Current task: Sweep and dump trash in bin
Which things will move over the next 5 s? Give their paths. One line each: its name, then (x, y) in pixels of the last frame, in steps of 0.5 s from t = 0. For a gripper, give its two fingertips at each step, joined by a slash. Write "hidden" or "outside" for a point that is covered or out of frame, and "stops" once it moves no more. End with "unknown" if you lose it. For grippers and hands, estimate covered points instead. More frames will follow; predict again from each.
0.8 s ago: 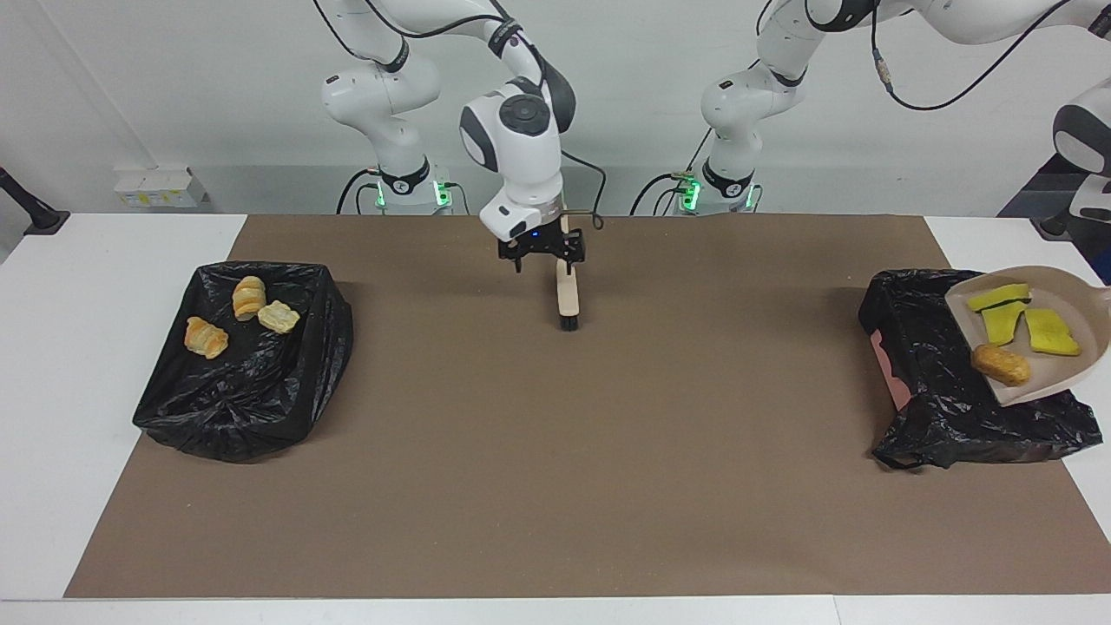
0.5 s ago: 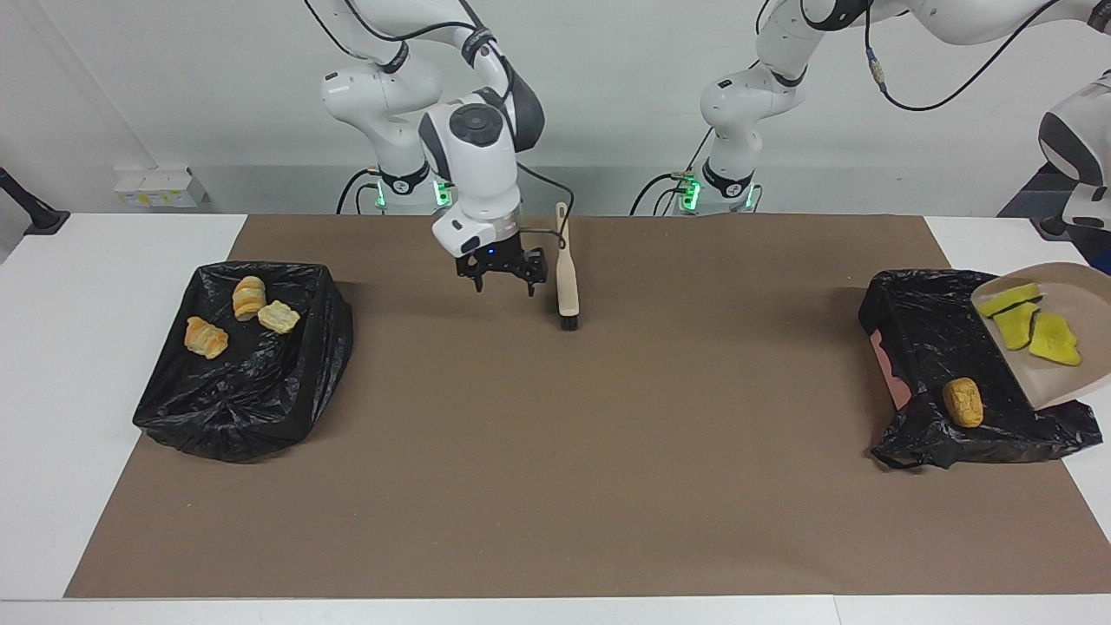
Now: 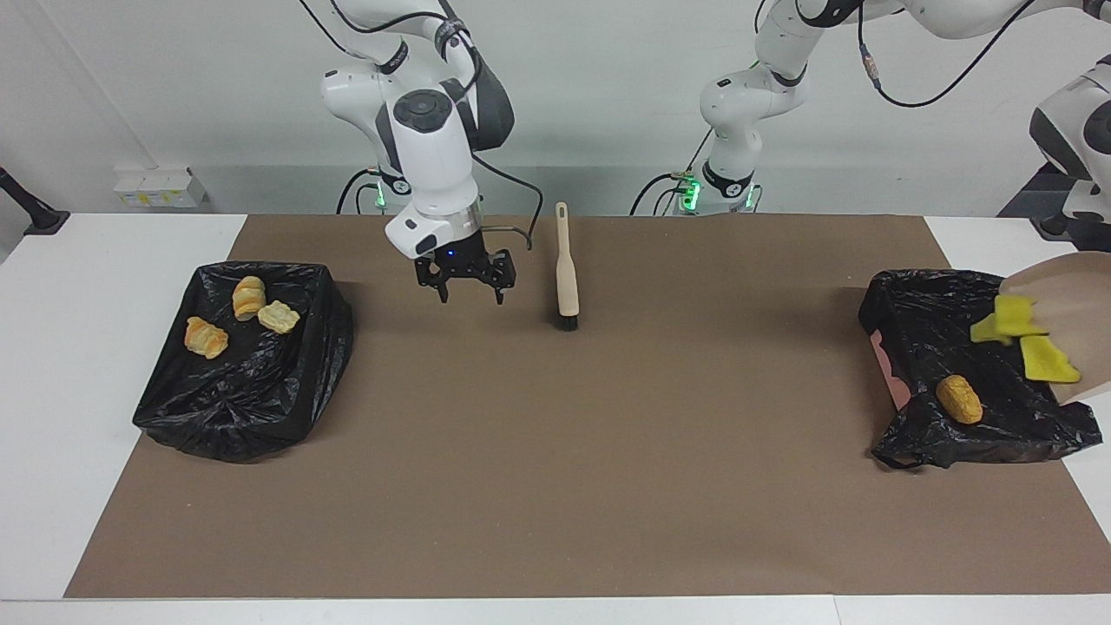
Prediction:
beige dustpan: (1085, 321) (1088, 320) (1026, 304) (931, 299) (827, 309) (730, 334) (678, 346) (591, 385) (558, 396) stops
yellow sponge piece: (1047, 359) (1035, 369) (1018, 383) stops
yellow sponge piece: (1016, 314) (1001, 324) hidden (988, 333) stops
yellow sponge piece: (995, 328) (988, 335) hidden (995, 359) stops
robot's left gripper: outside outside outside (984, 244)/(996, 261) (867, 255)/(878, 270) (775, 266)/(790, 276) (676, 287)/(692, 293) (592, 322)/(608, 325) (552, 335)/(582, 340) (621, 351)/(672, 358) (724, 366)/(779, 378)
robot's right gripper: (440, 299)/(491, 301) (381, 284)/(437, 289) (300, 264)/(359, 267) (236, 223)/(299, 228) (229, 221)/(292, 226) (231, 221)/(294, 226) (231, 222)/(293, 226) (226, 223)/(289, 225) (231, 207)/(294, 208) stops

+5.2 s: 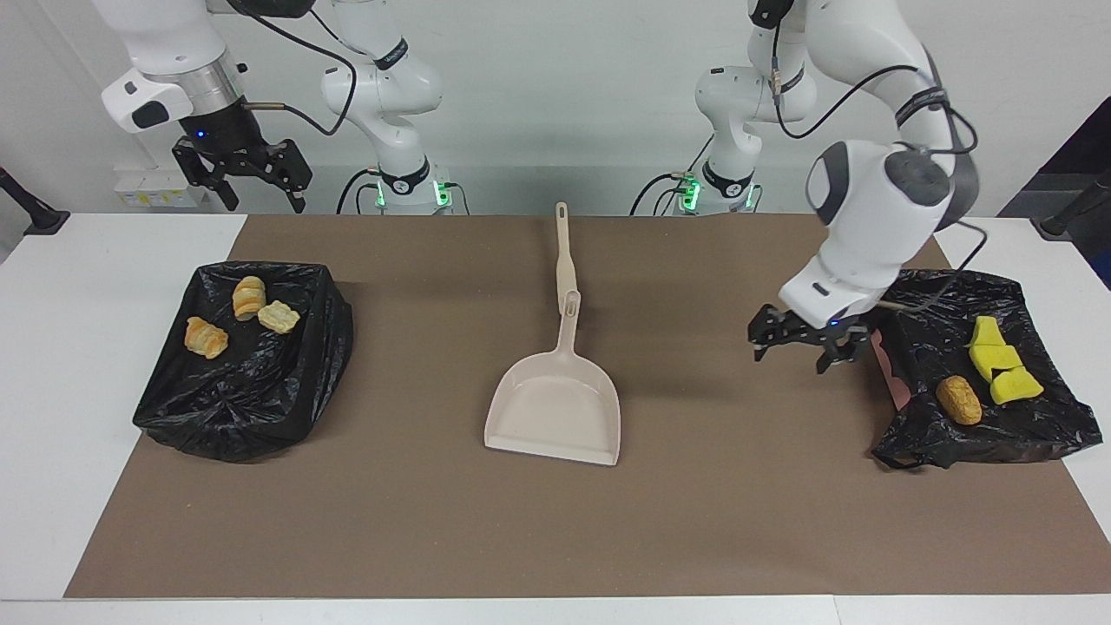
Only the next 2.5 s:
robot's left gripper: (766, 356)/(823, 367) (843, 308)/(903, 314) (848, 260)/(906, 262) (845, 235)/(901, 236) stops

